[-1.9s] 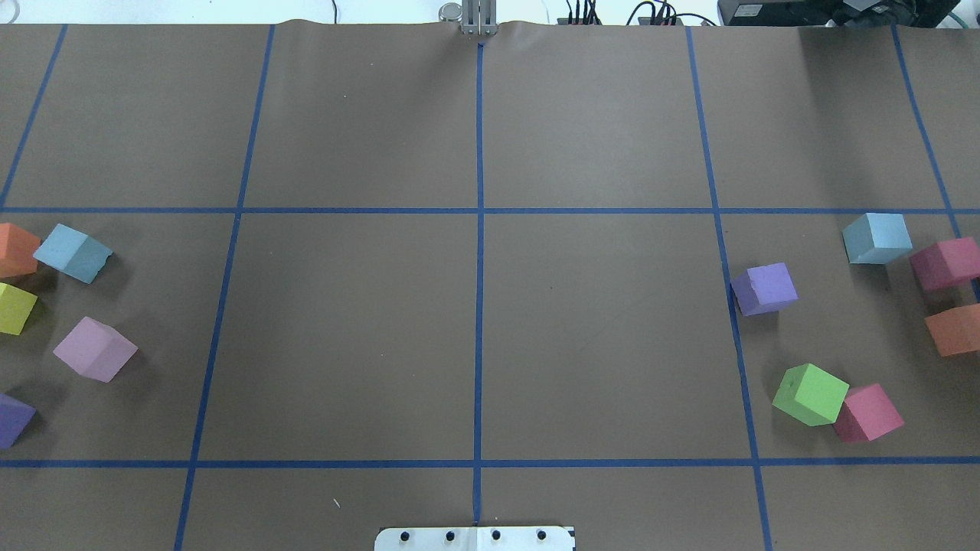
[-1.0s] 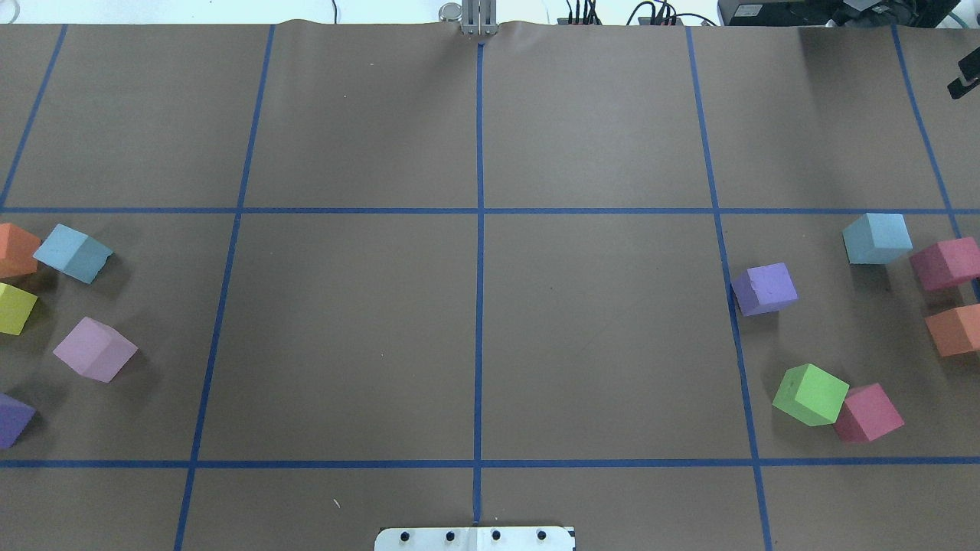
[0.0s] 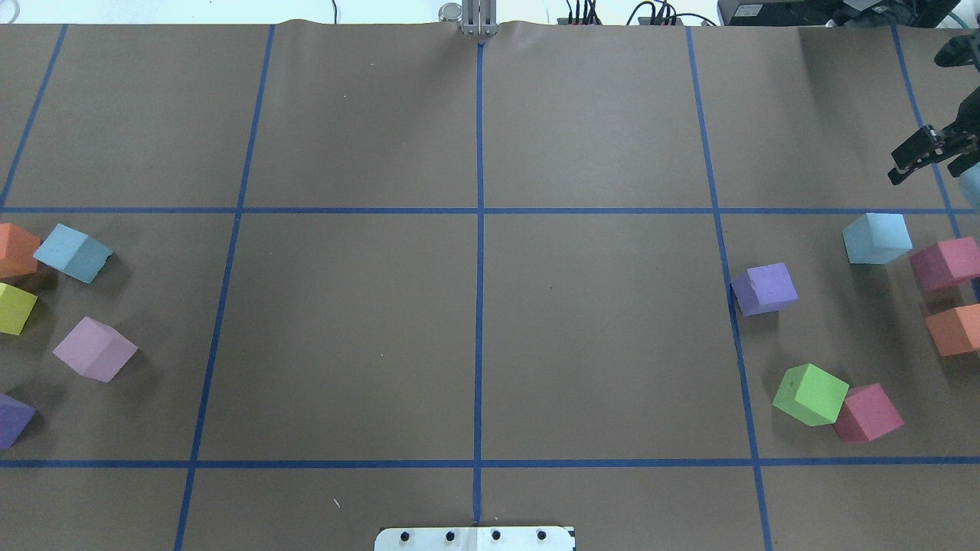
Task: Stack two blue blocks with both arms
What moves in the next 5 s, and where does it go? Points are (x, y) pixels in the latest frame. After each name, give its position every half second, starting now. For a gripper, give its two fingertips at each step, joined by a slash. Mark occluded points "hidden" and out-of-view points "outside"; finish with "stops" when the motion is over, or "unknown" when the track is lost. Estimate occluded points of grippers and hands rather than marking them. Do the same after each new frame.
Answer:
light blue block: (877, 239) (877, 239) (877, 239) (877, 239) (877, 239) (882, 242) (881, 242) (879, 242) (869, 228) (851, 185) (748, 180)
robot's right gripper: (894, 181)/(949, 173) (861, 196)/(912, 190) (853, 203)/(904, 197) (854, 212)/(906, 207) (860, 228)/(910, 221) (863, 240)/(913, 234) (856, 239)/(906, 233) (855, 241)/(890, 237) (852, 239)/(882, 235) (833, 193)/(865, 189) (740, 162)/(779, 162)

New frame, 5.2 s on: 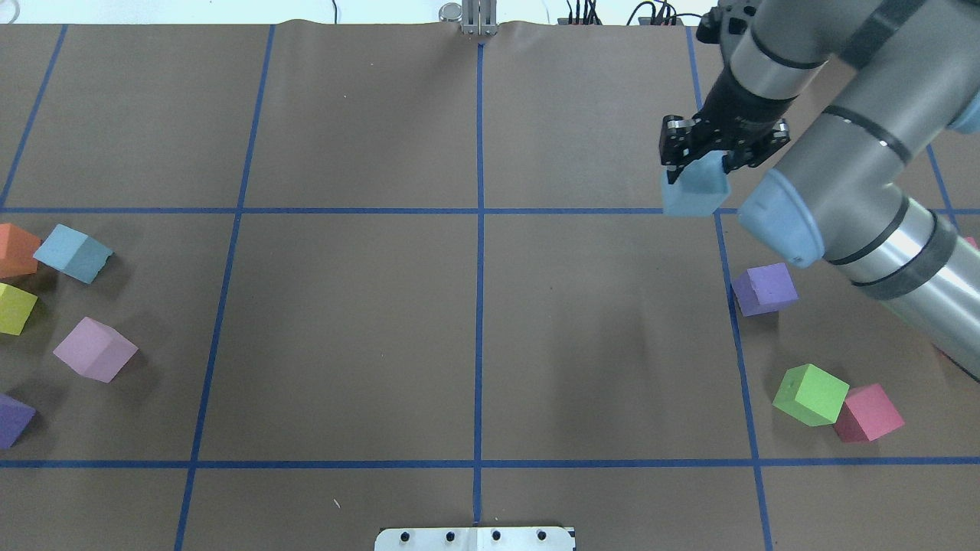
light blue block: (695, 184) (569, 227) (509, 251) (487, 263) (482, 264) stops
robot's left gripper: outside outside outside outside outside outside outside outside outside/(26, 139) (9, 150)/(56, 162) (22, 166)/(66, 179)
robot's right gripper: (674, 180)/(713, 180) (543, 223)/(580, 224) (482, 249)/(516, 250) (467, 264)/(500, 264) (455, 264)/(501, 264) (470, 217)/(527, 217) (605, 109)/(663, 105) (845, 30)/(906, 22) outside outside outside

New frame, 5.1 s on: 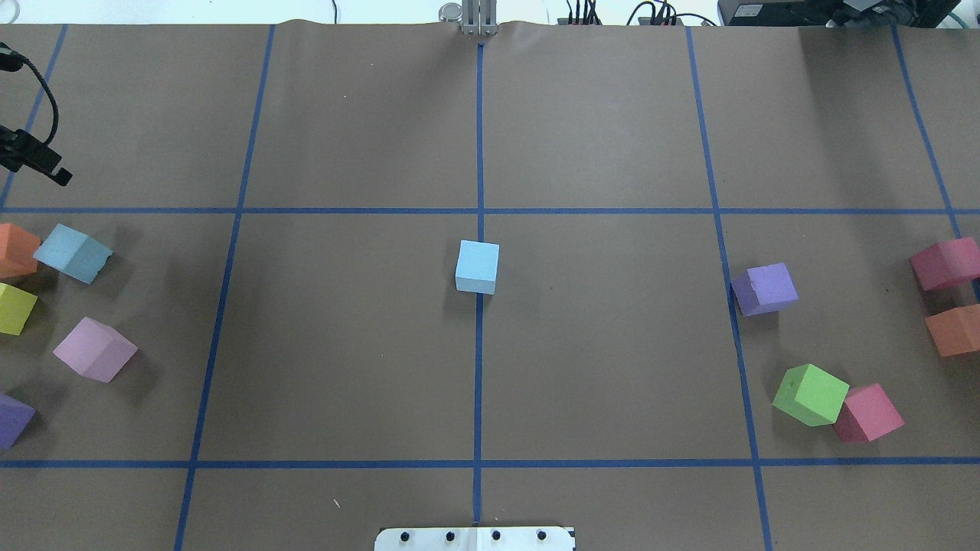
light blue block: (72, 253) (72, 253) (72, 253) (72, 253) (72, 253) (72, 253) (72, 253) (73, 253) (73, 253) (137, 216) (216, 170)
robot's left gripper: (21, 167)/(66, 180) (30, 192)/(75, 204) (43, 199)/(89, 209) (48, 212)/(95, 223) (53, 230)/(99, 243) (51, 236)/(97, 250) (51, 240)/(94, 253) (56, 249)/(94, 259) (61, 251)/(93, 260) (94, 227)/(126, 234) (193, 165)/(232, 166)

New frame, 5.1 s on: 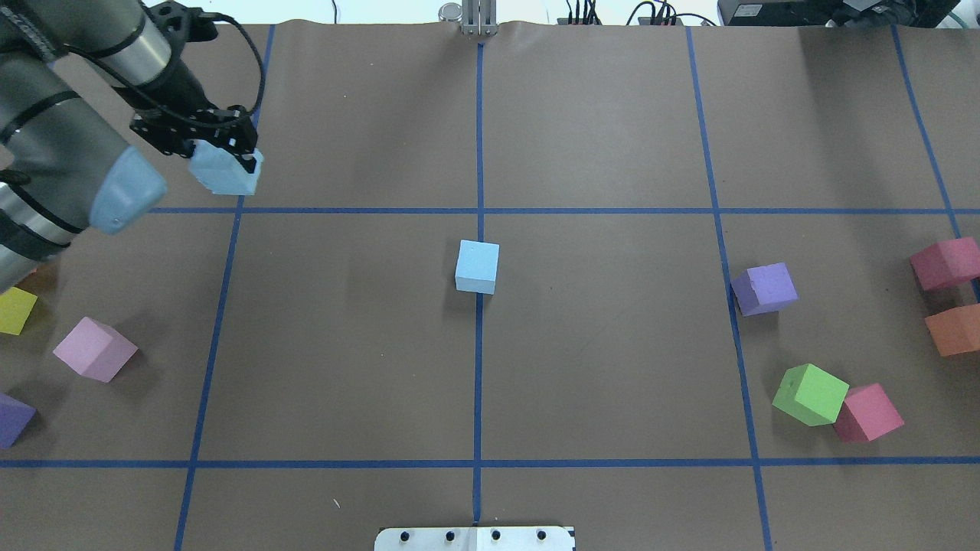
light blue block: (225, 165) (367, 212) (451, 226) (476, 243) (475, 250) stops
robot's left gripper: (210, 169)/(249, 169) (354, 218)/(395, 217) (443, 224)/(484, 224) (458, 242)/(498, 246) (457, 252)/(496, 256) (458, 261)/(497, 265) (461, 260)/(500, 264) (460, 255)/(499, 260) (458, 255)/(496, 259) (456, 251)/(500, 256) (451, 246)/(509, 253)

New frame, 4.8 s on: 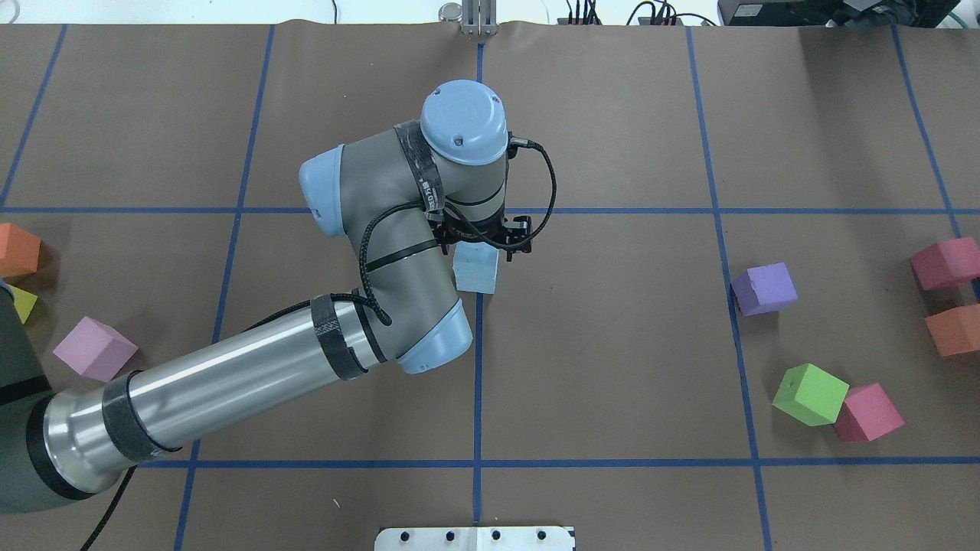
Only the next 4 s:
robot's left gripper: (450, 249)/(506, 255) (452, 228)/(512, 234) (401, 165)/(466, 166) (204, 86)/(266, 90) outside/(42, 82) outside outside outside outside

